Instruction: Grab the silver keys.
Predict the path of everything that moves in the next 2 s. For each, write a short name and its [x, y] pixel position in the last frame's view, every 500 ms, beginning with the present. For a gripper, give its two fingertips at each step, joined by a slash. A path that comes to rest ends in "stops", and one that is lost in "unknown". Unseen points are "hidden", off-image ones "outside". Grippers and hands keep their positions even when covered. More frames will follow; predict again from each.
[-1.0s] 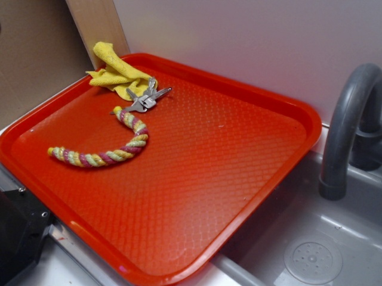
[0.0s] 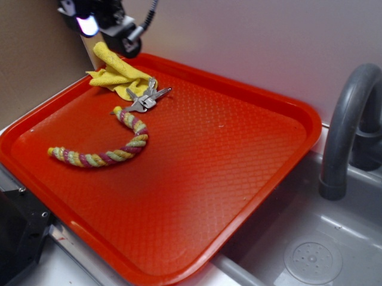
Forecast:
robot's right gripper: [88, 33]/[120, 47] [109, 53]/[140, 74] [114, 69]/[143, 89] [134, 84]/[160, 104] [141, 86]/[152, 95]

